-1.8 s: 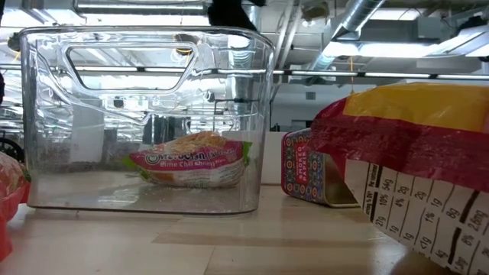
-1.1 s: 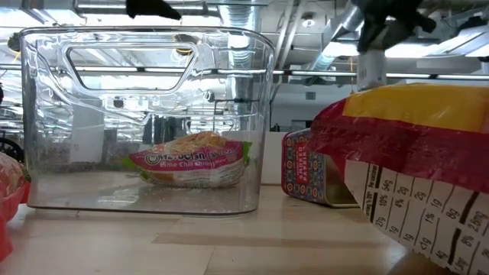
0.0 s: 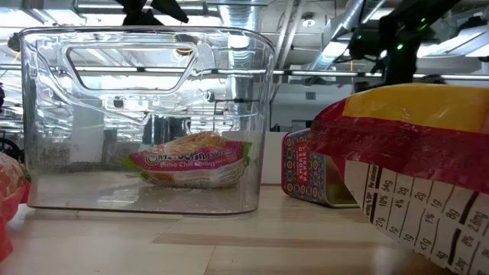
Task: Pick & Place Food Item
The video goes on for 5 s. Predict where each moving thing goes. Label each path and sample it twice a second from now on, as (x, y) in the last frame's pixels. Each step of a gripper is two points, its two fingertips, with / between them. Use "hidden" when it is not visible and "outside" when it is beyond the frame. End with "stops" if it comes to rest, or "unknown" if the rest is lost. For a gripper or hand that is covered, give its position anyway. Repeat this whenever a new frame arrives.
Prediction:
robot's right gripper: (380, 118)/(397, 117) (361, 122)/(375, 121) (364, 128)/(377, 128) (361, 134)/(375, 134) (362, 137)/(376, 137) (359, 141)/(373, 141) (358, 141)/(375, 141) (358, 140)/(375, 140) (360, 140)/(378, 141) (358, 140)/(377, 143) (356, 139)/(374, 143)

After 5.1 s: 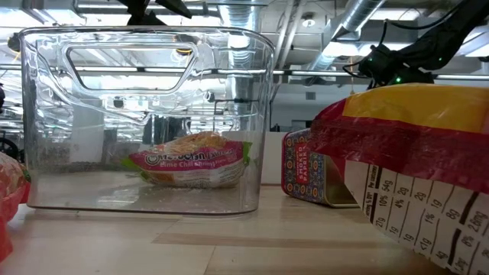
robot's left gripper: (180, 35)/(192, 18) (181, 35)/(193, 16) (181, 35)/(193, 17) (187, 27)/(195, 8) (193, 13)/outside outside outside outside (185, 25)/(199, 14) (164, 92)/(178, 90) (155, 132)/(168, 132)
robot's right gripper: (356, 139)/(375, 143) (360, 134)/(378, 137) (351, 101)/(367, 108) (335, 34)/(336, 54) outside outside outside outside outside stops

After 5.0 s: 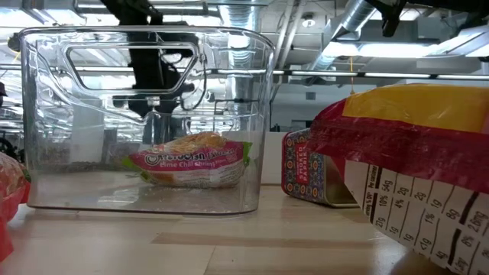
robot's left gripper: (155, 130)/(168, 129) (157, 144)/(167, 143) (155, 165)/(167, 165) (156, 174)/(166, 175) (161, 173)/(164, 174) (161, 172)/(162, 172) (165, 141)/(166, 141) (175, 103)/(175, 102) (213, 58)/(213, 58) (222, 41)/(222, 40) (243, 30)/(243, 29)

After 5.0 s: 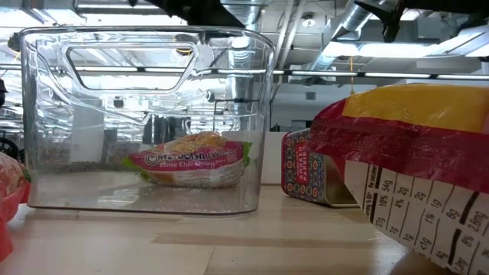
robot's left gripper: (246, 32)/(246, 31) (280, 58)/(280, 58) (289, 108)/(289, 108) (286, 140)/(286, 140) (285, 140)/(285, 140) (285, 140)/(285, 139) (284, 139)/(283, 138) (289, 98)/(290, 97) (257, 42)/(260, 37) (212, 50)/(215, 44) (210, 50)/(213, 44)

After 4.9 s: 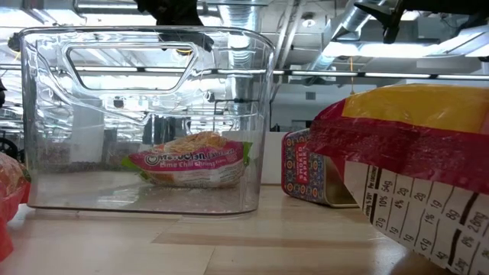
robot's left gripper: (209, 50)/(212, 45) (209, 51)/(214, 43) (208, 49)/(204, 40) (183, 123)/(165, 122) (190, 142)/(172, 143) (183, 158)/(165, 162) (180, 160)/(169, 162) (178, 157)/(172, 159) (180, 120)/(178, 121) (206, 56)/(210, 45) outside
robot's right gripper: outside/(353, 4) outside/(353, 4) outside/(353, 4) outside/(353, 1) outside outside/(353, 1) outside/(353, 1) outside/(353, 5) outside/(353, 5) outside/(353, 4) outside

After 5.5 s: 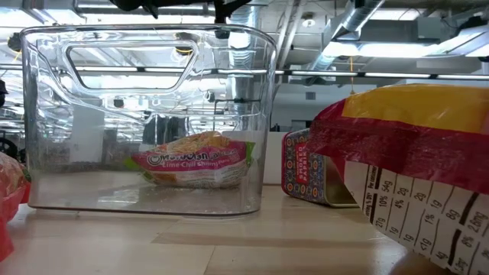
small brown spice jar: hidden hidden hidden hidden hidden hidden hidden (322, 28) (364, 60) hidden hidden
robot's left gripper: outside outside outside outside outside outside (260, 3)/outside (252, 16)/outside stops
robot's right gripper: outside outside outside outside outside outside outside (327, 24)/(331, 33) (383, 66)/(392, 69) (399, 97)/(413, 97) (390, 125)/(406, 127)

